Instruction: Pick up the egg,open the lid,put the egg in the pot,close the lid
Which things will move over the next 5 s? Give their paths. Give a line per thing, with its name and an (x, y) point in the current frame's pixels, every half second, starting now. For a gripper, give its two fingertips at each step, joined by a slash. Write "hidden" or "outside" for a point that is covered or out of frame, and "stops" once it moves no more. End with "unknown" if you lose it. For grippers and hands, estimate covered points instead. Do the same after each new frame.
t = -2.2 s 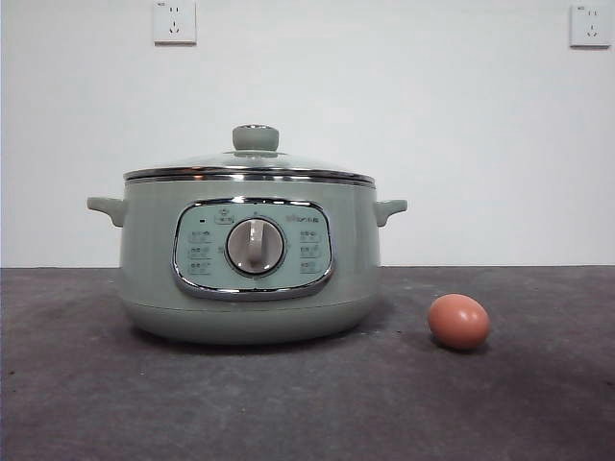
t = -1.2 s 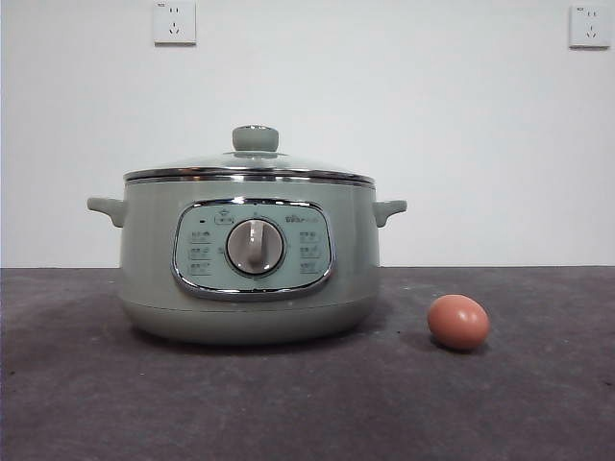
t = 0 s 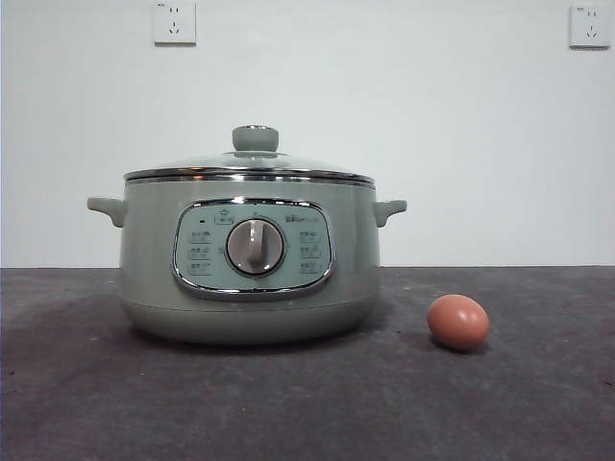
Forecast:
glass lid with green knob: (251, 161) (251, 161) (251, 161) (251, 161) (251, 161) (251, 161) (246, 148) (190, 12) hidden hidden hidden
left gripper: outside outside outside (221, 114)/(280, 80) (228, 157)/(292, 149) (238, 151)/(278, 148) (229, 127)/(268, 120) outside outside outside outside
right gripper: outside outside outside outside outside outside outside outside (465, 153)/(549, 190) (413, 300)/(503, 300) (421, 323)/(496, 319)

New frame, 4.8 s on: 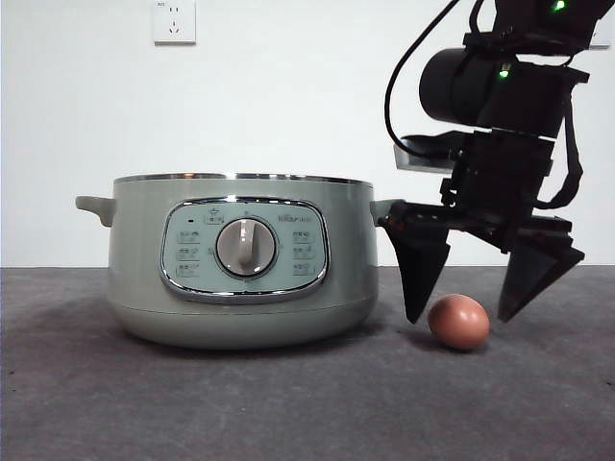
brown egg: (458, 322) (469, 323) (470, 309) (442, 112) (293, 129) hidden hidden hidden hidden hidden hidden
glass lid with green knob: hidden hidden hidden hidden hidden hidden hidden hidden hidden (202, 73) (237, 154)
right gripper: (412, 323)/(503, 321) (434, 325)/(486, 317) (435, 310)/(487, 302) (416, 109)/(464, 108) (267, 123)/(309, 129) (223, 237)/(266, 240) (218, 246)/(276, 249) (205, 242)/(283, 248) outside outside outside

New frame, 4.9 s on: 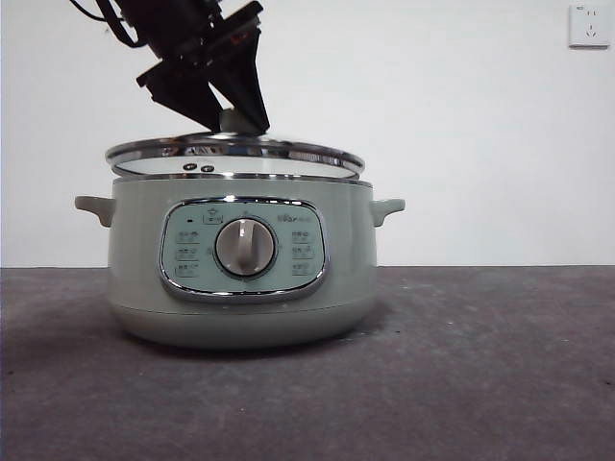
glass lid with green knob: (235, 154) (241, 156) (254, 157) (246, 160) stops
left gripper: (223, 134)/(265, 132) (229, 142)/(270, 139) (242, 142)/(283, 138) (236, 150)/(275, 147) (215, 122)/(258, 111) outside outside outside outside outside outside

